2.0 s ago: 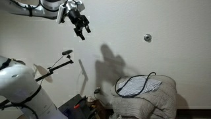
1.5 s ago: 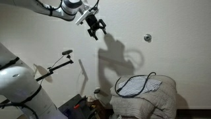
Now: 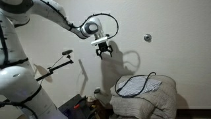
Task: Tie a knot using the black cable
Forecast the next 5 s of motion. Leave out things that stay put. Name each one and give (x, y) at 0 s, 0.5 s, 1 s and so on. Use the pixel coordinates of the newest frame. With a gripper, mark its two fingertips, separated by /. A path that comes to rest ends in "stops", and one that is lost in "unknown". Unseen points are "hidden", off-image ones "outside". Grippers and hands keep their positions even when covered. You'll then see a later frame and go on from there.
gripper: (112, 57)/(103, 59) (112, 61)/(103, 63) (111, 66)/(102, 67) (112, 73)/(103, 75) (112, 74)/(104, 76) (113, 78)/(104, 80) (115, 82)/(107, 84) (117, 81)/(109, 83) (119, 82)/(111, 84) (118, 83)/(113, 84) (116, 83)/(115, 83)

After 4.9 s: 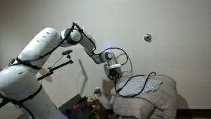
gripper: (116, 83)/(115, 83) (116, 78)/(115, 78) (115, 76)/(114, 76) (115, 81)/(115, 81) (115, 82)/(114, 82) (116, 81)/(115, 81) (116, 82)/(115, 82) (115, 85)/(114, 85) (117, 83)/(113, 84) (116, 84)/(107, 86) (117, 85)/(108, 87)

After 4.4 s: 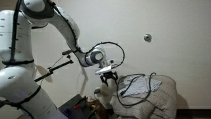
gripper: (117, 84)/(109, 86) (117, 85)/(107, 87) (119, 86)/(109, 88) (119, 85)/(110, 87) (124, 84)/(115, 86) (126, 92)/(117, 91) (128, 91)/(120, 90) (129, 92)/(123, 91) (127, 91)/(126, 90) (128, 89)/(125, 89) (126, 88)/(125, 87)

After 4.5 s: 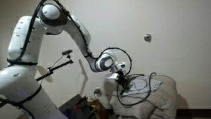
gripper: (128, 89)/(125, 88) (126, 88)/(125, 88) (121, 91)/(119, 90) (122, 93)/(119, 92) (122, 93)/(118, 92) (121, 93)/(117, 92) (122, 95)/(118, 93) (122, 94)/(118, 92) (123, 95)/(118, 93) (122, 95)/(120, 94) (122, 93)/(120, 93)

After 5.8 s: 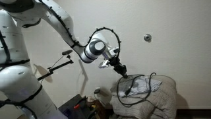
gripper: (127, 77)/(126, 77) (127, 79)/(124, 79) (116, 84)/(110, 82) (124, 87)/(116, 83) (127, 88)/(119, 85) (127, 89)/(119, 86) (130, 91)/(122, 88) (131, 92)/(123, 89) (131, 90)/(123, 87) (130, 91)/(123, 88) (129, 92)/(122, 88)

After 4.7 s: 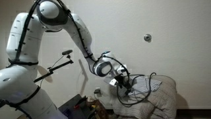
gripper: (130, 91)/(122, 88) (129, 92)/(122, 89) (129, 93)/(122, 89) (129, 93)/(122, 89) (129, 92)/(121, 88) (128, 93)/(124, 90) (128, 93)/(126, 91) (128, 93)/(125, 91) stops

